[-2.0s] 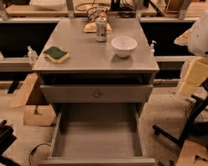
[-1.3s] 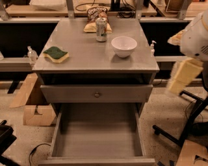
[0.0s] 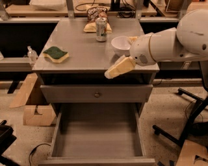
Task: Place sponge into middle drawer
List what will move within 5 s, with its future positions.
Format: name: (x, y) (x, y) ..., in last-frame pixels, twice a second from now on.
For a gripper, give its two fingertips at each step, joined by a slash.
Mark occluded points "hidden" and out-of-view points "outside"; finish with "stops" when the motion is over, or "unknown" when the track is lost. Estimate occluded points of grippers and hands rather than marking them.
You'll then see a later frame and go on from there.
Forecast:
robot gripper with yellow fingers: (107, 76)/(128, 39) (103, 76)/(123, 40) (90, 74)/(106, 43) (77, 73)/(91, 45) (69, 73)/(83, 47) (64, 70)/(79, 45) (60, 66)/(77, 43) (57, 65)/(74, 43) (55, 65)/(72, 44) (54, 63)/(70, 45) (55, 59)/(66, 47)

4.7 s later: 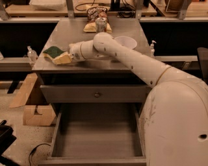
green and yellow sponge: (55, 54) (55, 52) (55, 52) (55, 50) (54, 48) (58, 49) (71, 66) (86, 90) (92, 99) (90, 111) (88, 118)
robot gripper with yellow fingers: (54, 62)/(69, 45) (56, 58)/(65, 47) (56, 57)/(63, 48) (56, 55)/(63, 46) (57, 53)/(64, 44) (60, 55)/(68, 44) (72, 73)/(81, 61) (87, 98)/(96, 86) (93, 107)/(101, 95) (92, 119)/(98, 106) (92, 126)/(96, 113)

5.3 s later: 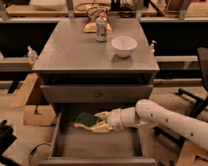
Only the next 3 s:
green and yellow sponge: (87, 121) (83, 129) (82, 134) (82, 136) (82, 137) (82, 139) (82, 142)
robot gripper with yellow fingers: (91, 129)/(94, 115) (87, 136)/(90, 123) (85, 140)/(88, 128) (85, 143)/(89, 131) (85, 144)/(88, 132) (84, 146)/(88, 132) (83, 150)/(88, 131)

